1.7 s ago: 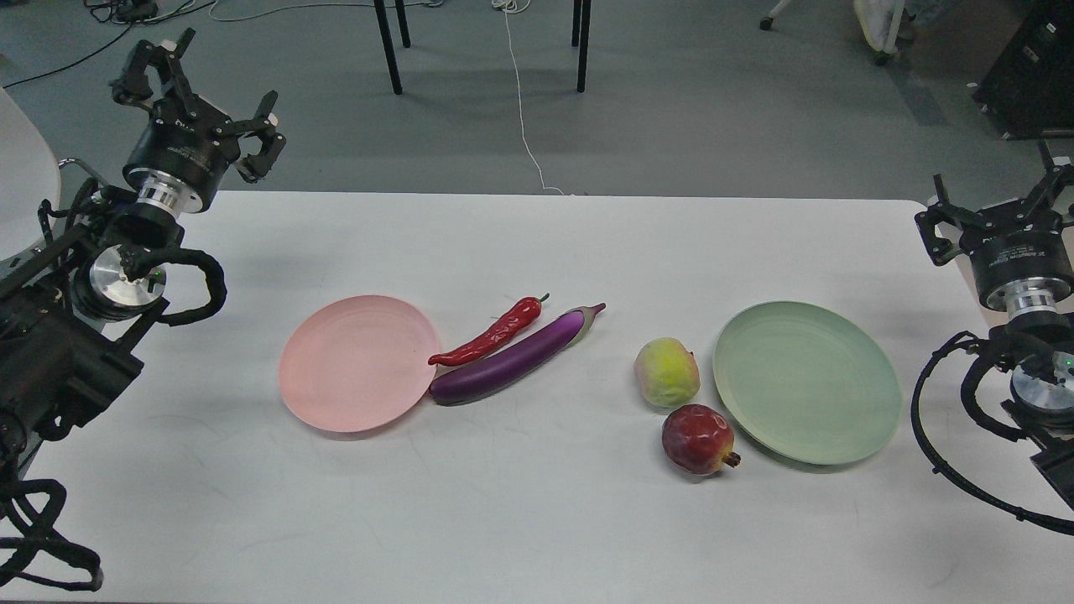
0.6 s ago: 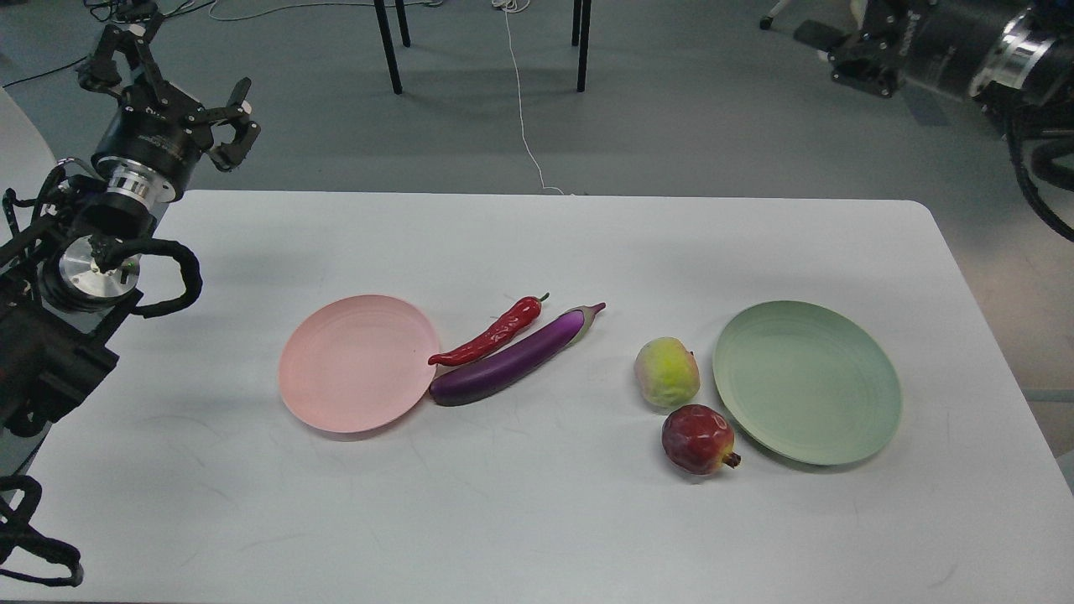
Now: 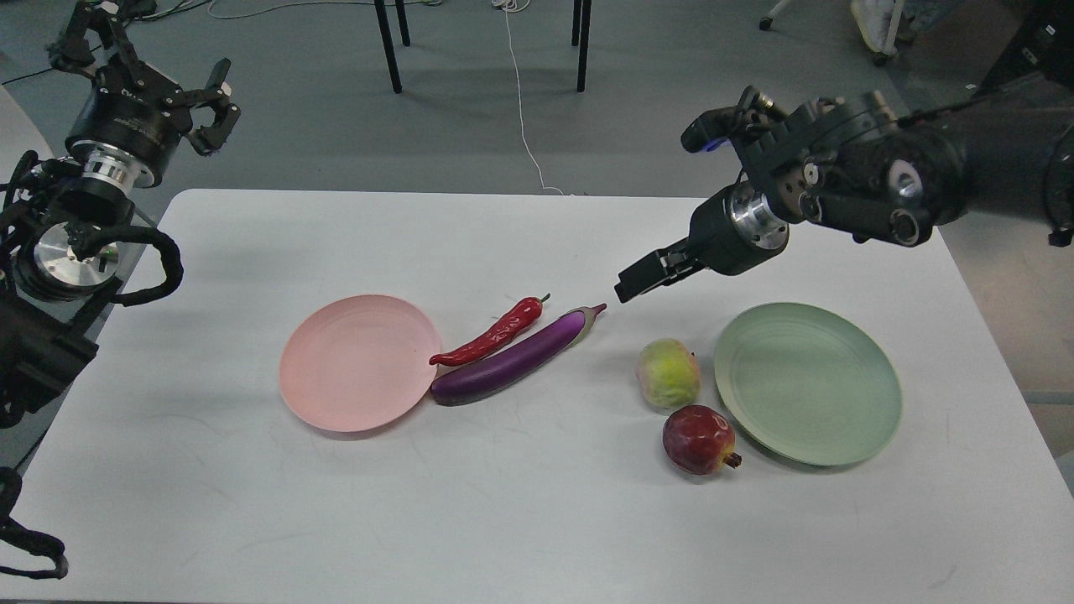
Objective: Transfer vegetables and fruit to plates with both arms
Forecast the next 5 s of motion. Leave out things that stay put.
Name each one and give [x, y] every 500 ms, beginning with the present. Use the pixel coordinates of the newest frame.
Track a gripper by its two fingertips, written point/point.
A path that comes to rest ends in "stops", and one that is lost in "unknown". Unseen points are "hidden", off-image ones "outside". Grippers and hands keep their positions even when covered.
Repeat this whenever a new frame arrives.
yellow-green peach: [666, 372] [661, 384] [665, 370] [692, 323] [806, 356] [860, 393] stops
dark red pomegranate: [698, 440] [700, 442] [701, 442] [700, 441] [700, 441] [700, 441] [700, 441] [700, 441] [697, 435] [731, 410] [777, 385]
robot's left gripper: outside/[223, 59] outside/[210, 54] outside/[189, 51] outside/[191, 51] outside/[196, 52] outside/[199, 53] outside/[201, 48] outside/[195, 50] outside/[175, 44] stops
robot's right gripper: [621, 293]/[675, 275] [626, 370]/[674, 342] [636, 386]/[670, 366] [667, 320]/[696, 307] [834, 376]/[874, 364] [824, 371]/[878, 355] [705, 370]/[754, 348] [678, 437]/[723, 408] [682, 448]/[712, 428] [708, 388]/[736, 373] [767, 400]/[810, 378]

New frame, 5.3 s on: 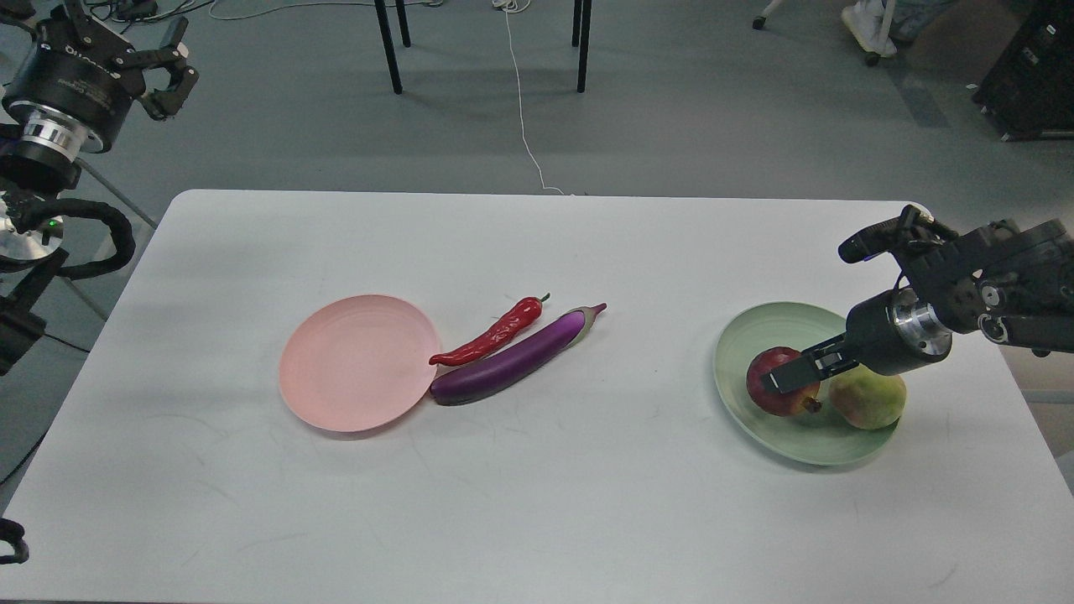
dark red pomegranate: [782, 381] [754, 362] [768, 377] [776, 390] stops
purple eggplant: [513, 359] [513, 359] [513, 359] [514, 357] [515, 355] [522, 348] [493, 307] [371, 348] [370, 364] stops
robot's left gripper: outside/[182, 12] outside/[300, 28] [482, 184]/[440, 202] [530, 347]/[496, 299] [523, 375]/[498, 337] [519, 373]/[513, 362] [448, 292]/[438, 281] [355, 384]/[327, 356] [383, 357]/[337, 324] [488, 315]/[447, 273] [522, 354]/[486, 310]
robot's right gripper: [764, 378]/[816, 357] [747, 217]/[792, 230] [843, 82]/[821, 154] [994, 172]/[932, 237] [1016, 167]/[945, 229] [1026, 162]/[952, 222] [1023, 154]/[949, 215] [1003, 156]/[930, 215] stops

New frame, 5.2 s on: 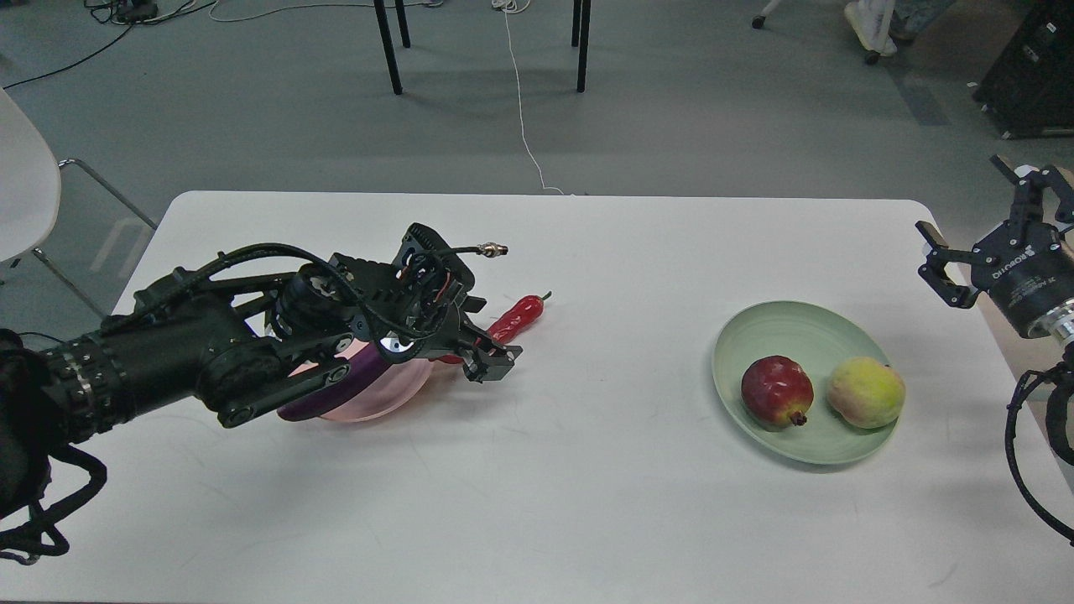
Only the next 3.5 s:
red chili pepper: [495, 334] [496, 335] [505, 338] [514, 313] [401, 270] [333, 321] [349, 338] [342, 336]
robot's left gripper: [513, 359]/[480, 318] [506, 365]/[484, 339] [504, 369]/[489, 351] [529, 343]/[520, 332] [361, 288]/[351, 277] [333, 349]/[318, 334] [354, 344]/[307, 306] [326, 84]/[311, 141]
robot's right gripper: [995, 160]/[923, 220] [993, 161]/[922, 220] [994, 159]/[922, 218] [995, 157]/[923, 217] [996, 158]/[924, 217] [988, 158]/[917, 217] [989, 160]/[918, 218] outside/[1035, 131]

